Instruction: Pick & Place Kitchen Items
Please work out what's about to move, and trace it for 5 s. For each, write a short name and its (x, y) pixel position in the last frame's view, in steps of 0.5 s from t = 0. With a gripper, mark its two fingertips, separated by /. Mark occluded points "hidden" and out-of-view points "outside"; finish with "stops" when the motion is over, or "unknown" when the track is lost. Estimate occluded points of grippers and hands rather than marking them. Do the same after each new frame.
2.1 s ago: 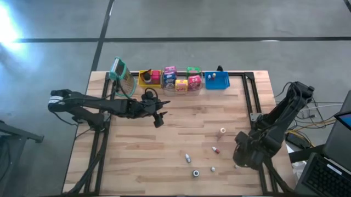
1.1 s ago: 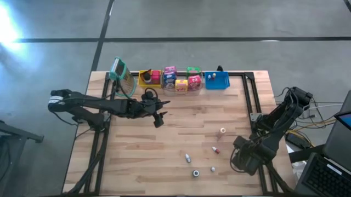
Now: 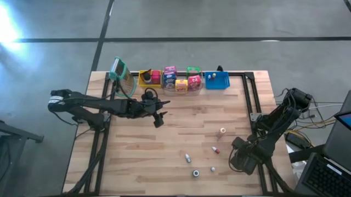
robot's right gripper: (237, 154)/(240, 151) (237, 154)/(239, 152) (238, 149)/(239, 147) (231, 123)/(232, 121) (219, 99)/(220, 98) (211, 83)/(212, 82) (208, 80)/(209, 79) stops

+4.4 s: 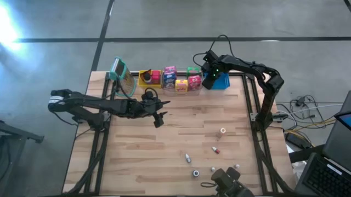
robot's right gripper: (208, 80)/(209, 79) (209, 81)/(210, 79) (208, 81)/(210, 79) (208, 80)/(210, 78) (210, 80)/(212, 76) (208, 78)/(209, 76) (206, 88)/(206, 87) (204, 99)/(204, 98) (209, 115)/(209, 113) (214, 124)/(214, 124) (220, 137)/(220, 135)

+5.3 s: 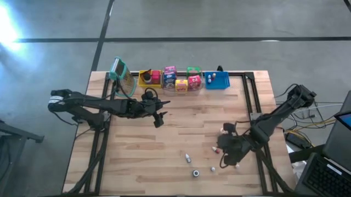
robot's right gripper: (217, 147)/(217, 144) (216, 167)/(216, 162) (215, 172)/(215, 167) (214, 172)/(214, 167) (213, 171)/(212, 167) (213, 170)/(213, 167) (214, 169)/(214, 166) (211, 138)/(211, 135) (211, 107)/(212, 104) (212, 91)/(213, 89) (212, 83)/(213, 81)

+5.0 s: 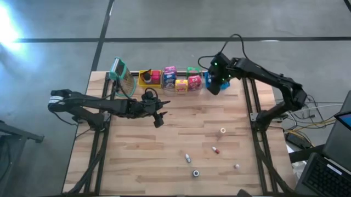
robot's right gripper: (212, 83)/(213, 81) (213, 82)/(214, 80) (213, 80)/(214, 79) (211, 83)/(212, 81) (209, 81)/(210, 80) (208, 84)/(210, 83) (207, 86)/(208, 85) (207, 86)/(210, 83) (212, 84)/(215, 81) (227, 107)/(229, 104) (236, 140)/(238, 136)

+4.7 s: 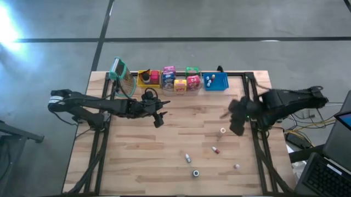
robot's right gripper: (230, 120)/(231, 117) (240, 149)/(242, 145) (239, 164)/(242, 159) (239, 169)/(242, 165) (238, 169)/(241, 164) (236, 168)/(239, 164) (236, 169)/(239, 164) (236, 168)/(238, 165) (234, 170)/(235, 168) (218, 156)/(219, 153) (210, 114)/(211, 112)

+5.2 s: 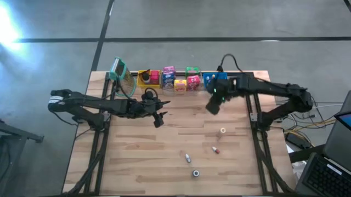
robot's right gripper: (211, 101)/(212, 99) (212, 88)/(213, 86) (212, 84)/(214, 83) (210, 84)/(211, 83) (210, 86)/(211, 85) (210, 87)/(211, 86) (209, 87)/(212, 84) (212, 84)/(214, 81) (213, 83)/(214, 82) (210, 104)/(210, 104) (216, 123)/(216, 123)

